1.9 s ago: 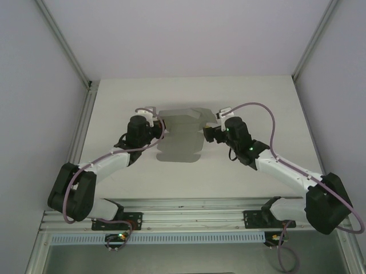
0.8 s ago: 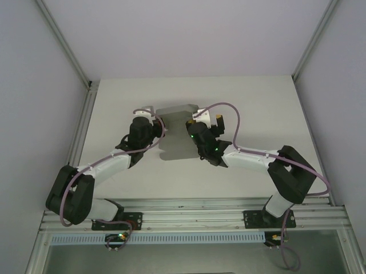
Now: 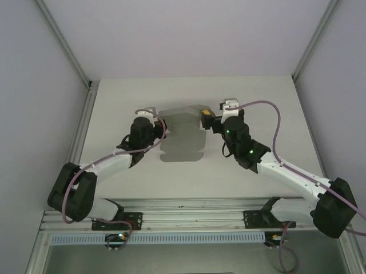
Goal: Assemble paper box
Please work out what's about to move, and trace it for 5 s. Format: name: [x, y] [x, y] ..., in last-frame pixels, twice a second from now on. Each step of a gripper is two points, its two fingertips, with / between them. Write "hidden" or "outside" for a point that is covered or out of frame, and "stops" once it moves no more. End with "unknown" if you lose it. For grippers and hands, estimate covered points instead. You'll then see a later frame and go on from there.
robot's left gripper: [164, 119]/[164, 119] [166, 120]/[166, 120] [167, 121]/[167, 121] [167, 121]/[167, 121] [167, 122]/[167, 122] [164, 122]/[165, 122] [166, 120]/[167, 120] [168, 120]/[168, 120] [172, 122]/[173, 122] [172, 123]/[172, 123] [168, 111]/[168, 111]
robot's right gripper: [207, 110]/[230, 107] [223, 104]/[246, 102] [217, 116]/[236, 111] [204, 124]/[216, 116] [191, 130]/[199, 123] [187, 124]/[196, 118] [195, 111]/[200, 109] [197, 117]/[210, 109] [196, 125]/[208, 113] [201, 110]/[202, 110] [204, 103]/[205, 102]

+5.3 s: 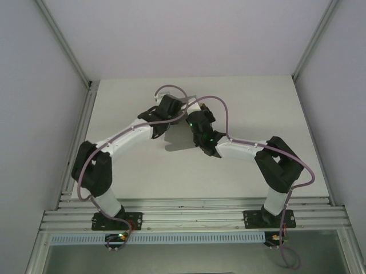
gray paper box: [185, 123] [188, 124] [190, 125] [194, 130] [202, 152] [207, 162] [202, 148] [197, 142] [197, 141] [196, 141] [195, 144]
robot's left gripper: [165, 111]/[165, 111] [165, 117]/[168, 117] [163, 116]/[173, 115] [165, 116]/[180, 116] [150, 112]/[168, 112] [139, 119]/[157, 117] [137, 120]/[154, 117] [137, 121]/[154, 117] [138, 123]/[155, 119] [140, 125]/[157, 121] [143, 128]/[160, 125]
robot's right gripper: [202, 103]/[202, 103] [201, 109]/[202, 108] [206, 109]/[207, 109] [210, 110]/[211, 109] [203, 116]/[204, 116] [200, 146]/[201, 145] [191, 141]/[189, 127] [189, 133]/[189, 116] [196, 119]/[210, 103] [199, 119]/[215, 110] [205, 120]/[208, 118]

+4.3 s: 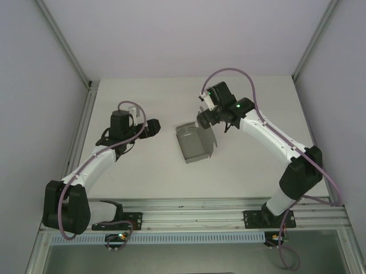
gray paper box: [197, 140] [196, 143] [195, 146] [192, 145] [188, 139] [188, 139] [188, 139] [190, 136] [189, 130] stops
robot's left gripper: [140, 125]/[157, 121] [141, 126]/[158, 122] [143, 127]/[160, 123] [139, 129]/[155, 125] [137, 134]/[153, 130] [137, 139]/[153, 134] [137, 142]/[153, 137] [143, 143]/[155, 139] [166, 133]/[170, 132] [170, 130]/[177, 131] [164, 132]/[175, 133]
robot's right gripper: [202, 118]/[219, 106] [201, 121]/[213, 114] [201, 120]/[201, 120] [182, 125]/[182, 124] [190, 128]/[199, 107] [206, 147]/[223, 143] [205, 146]/[210, 145] [209, 144]/[209, 144] [206, 137]/[206, 137] stops

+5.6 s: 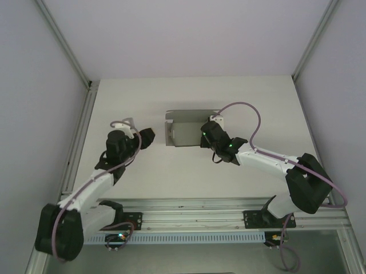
gray paper box: [189, 127] [190, 126] [191, 127] [190, 127] [192, 126] [186, 123] [183, 122] [182, 120] [185, 117] [186, 121] [183, 124]
robot's left gripper: [143, 130]/[152, 127] [169, 127]/[172, 127] [172, 128]/[178, 128] [174, 130]/[180, 131] [175, 126]/[178, 127] [174, 126]/[175, 126] [167, 126]/[173, 127] [167, 125]/[173, 126] [170, 121]/[172, 121] [153, 124]/[174, 129] [128, 127]/[147, 124]
robot's right gripper: [207, 133]/[207, 133] [206, 133]/[206, 133] [206, 133]/[206, 133] [206, 133]/[206, 133] [206, 133]/[207, 133] [204, 133]/[204, 133] [202, 130]/[202, 130] [201, 131]/[201, 131] [202, 130]/[202, 130] [203, 131]/[203, 131] [200, 131]/[200, 131]

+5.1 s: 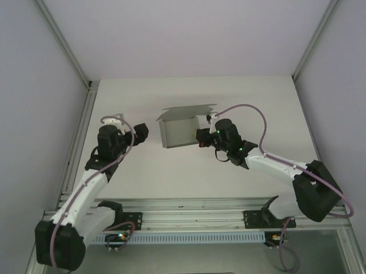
gray paper box: [182, 125] [170, 124] [166, 121] [176, 119] [184, 122] [189, 131] [185, 130] stops
robot's left gripper: [125, 128]/[143, 123] [165, 120]/[173, 117] [166, 117]/[173, 112] [159, 124]/[173, 122] [158, 123]/[173, 123] [131, 133]/[150, 130] [132, 135]/[151, 132] [135, 135]/[154, 133] [152, 117]/[167, 122] [161, 118]/[167, 122] [167, 122]/[167, 122]
robot's right gripper: [196, 131]/[196, 131] [181, 127]/[181, 127] [175, 122]/[176, 122] [183, 121]/[183, 121] [190, 123]/[191, 123] [205, 132]/[205, 132] [200, 142]/[206, 141] [196, 138]/[209, 136] [199, 117]/[214, 108] [196, 117]/[201, 110] [199, 119]/[199, 119]

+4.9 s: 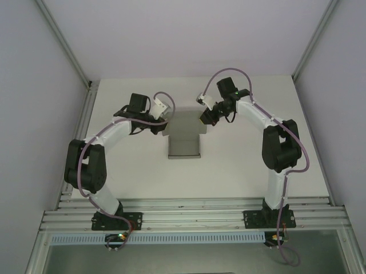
gray paper box: [184, 132] [186, 127] [187, 122] [187, 122] [187, 124] [184, 129] [183, 128] [183, 129] [182, 131] [182, 133] [183, 134]
robot's left gripper: [167, 122]/[167, 122] [170, 115]/[170, 115] [172, 109]/[173, 109] [174, 114]/[174, 114] [173, 116]/[175, 116] [164, 132]/[180, 134] [146, 117]/[165, 115] [164, 122]/[177, 119] [174, 122]/[180, 123] [176, 125]/[178, 125] [173, 125]/[175, 124]
robot's right gripper: [199, 119]/[200, 119] [202, 111]/[202, 110] [202, 109]/[202, 109] [202, 113]/[202, 113] [201, 116]/[201, 116] [198, 124]/[198, 125] [197, 134]/[197, 134] [194, 141]/[195, 140] [198, 148]/[203, 146] [198, 153]/[216, 146] [202, 132]/[219, 137]

